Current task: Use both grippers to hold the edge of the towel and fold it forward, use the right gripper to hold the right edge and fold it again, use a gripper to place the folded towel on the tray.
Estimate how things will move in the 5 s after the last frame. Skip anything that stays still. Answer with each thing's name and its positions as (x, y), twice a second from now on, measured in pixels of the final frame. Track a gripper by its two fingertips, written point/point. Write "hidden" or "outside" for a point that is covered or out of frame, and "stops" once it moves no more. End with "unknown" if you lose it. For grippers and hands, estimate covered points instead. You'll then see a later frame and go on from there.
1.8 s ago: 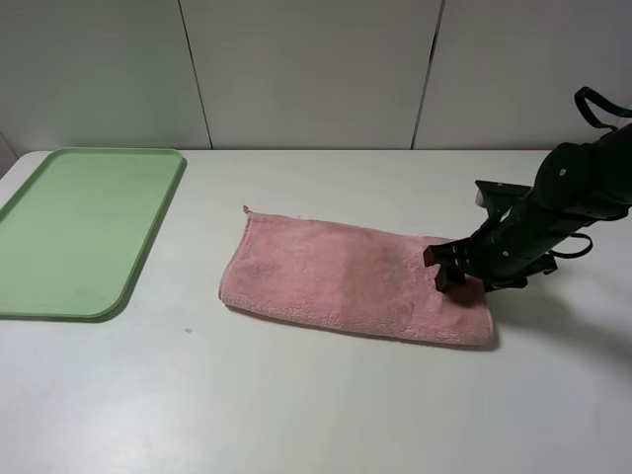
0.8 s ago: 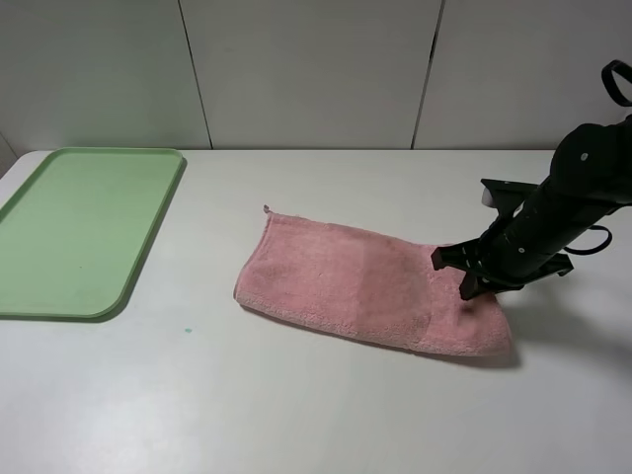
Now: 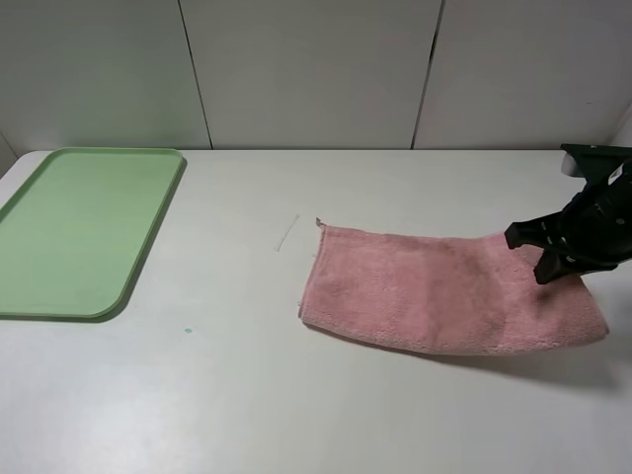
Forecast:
pink towel: (449, 291) (497, 301) (527, 298) (509, 298) (490, 298) (461, 295) (440, 293) (429, 294) (427, 294) (425, 294) (418, 294)
right gripper: (540, 282)/(547, 280) (592, 291)/(599, 289) (629, 276)/(630, 275) (579, 271)/(584, 269) (529, 266)/(536, 263) (477, 258)/(484, 255) (450, 258)/(457, 256) (420, 265)/(427, 263) (402, 265)/(419, 264) (389, 263)/(424, 264) (365, 256)/(438, 266)

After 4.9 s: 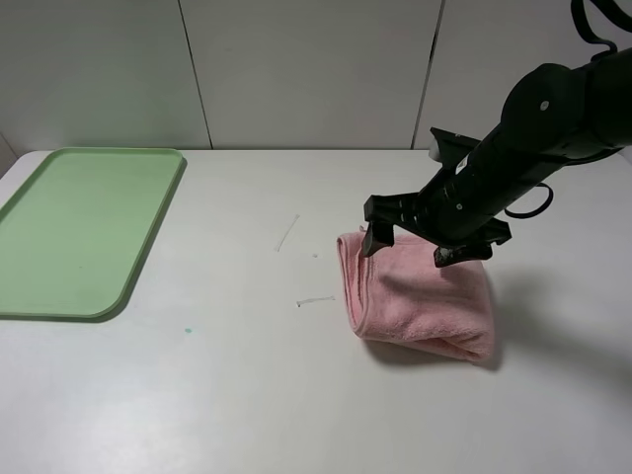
right gripper: (365, 256)/(437, 266) (365, 255)/(438, 265) (365, 255)/(438, 265) (379, 238)/(454, 244) (427, 219)/(511, 220) (523, 201)/(593, 201) outside outside outside outside outside

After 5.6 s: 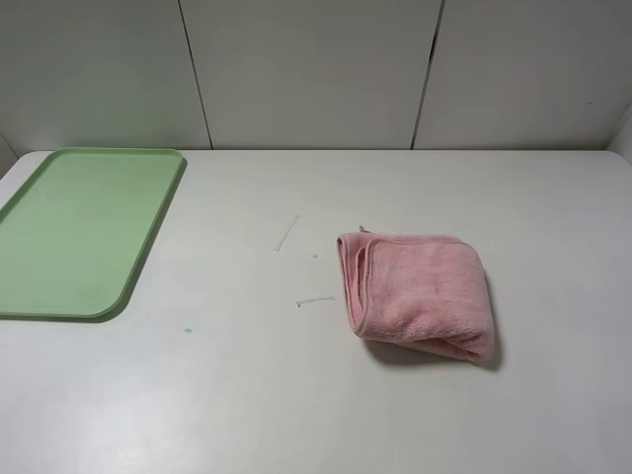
left gripper: outside outside outside outside outside outside (198, 239)/(124, 254) (292, 260)/(215, 263) (374, 282)/(294, 276) (387, 299)/(310, 292) (401, 307)/(328, 299)

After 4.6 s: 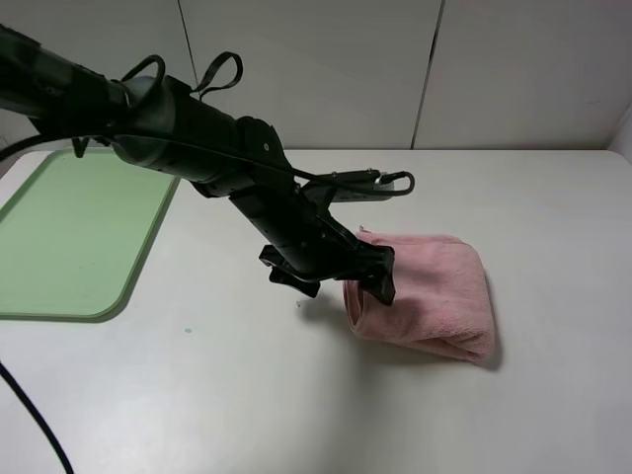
pink towel: (418, 294) (420, 295) (420, 295) (421, 295) (422, 295) (419, 296) (398, 297) (349, 270) (281, 245) (209, 229) (143, 217)
left gripper: (390, 303)/(315, 295) (405, 308)/(333, 300) (416, 300)/(346, 295) (413, 296)/(358, 294) (403, 295)/(372, 295) (391, 294)/(380, 295) (374, 290)/(363, 290) (327, 258)/(317, 258) (263, 227)/(253, 227) (191, 213)/(180, 213) (124, 204)/(113, 204)

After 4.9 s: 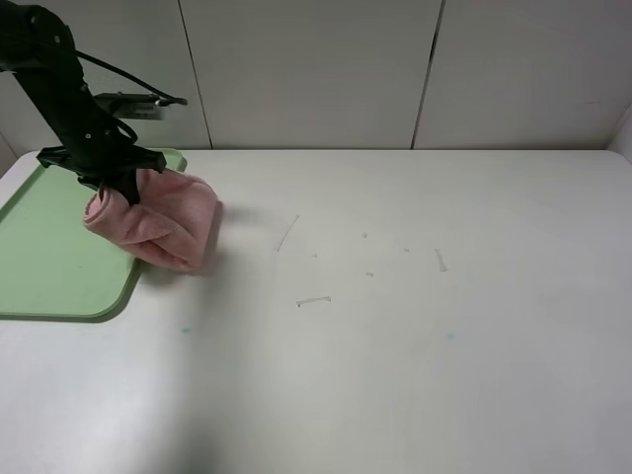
pink towel: (154, 219) (109, 211) (90, 211) (82, 212) (77, 215) (72, 217) stops
left gripper: (135, 204)/(124, 204) (88, 201)/(78, 201) (70, 200)/(60, 200) (69, 201)/(43, 199) (83, 205)/(23, 197) (86, 204)/(8, 195) (74, 193)/(3, 186) (59, 183)/(0, 177) (43, 222)/(0, 218) outside outside

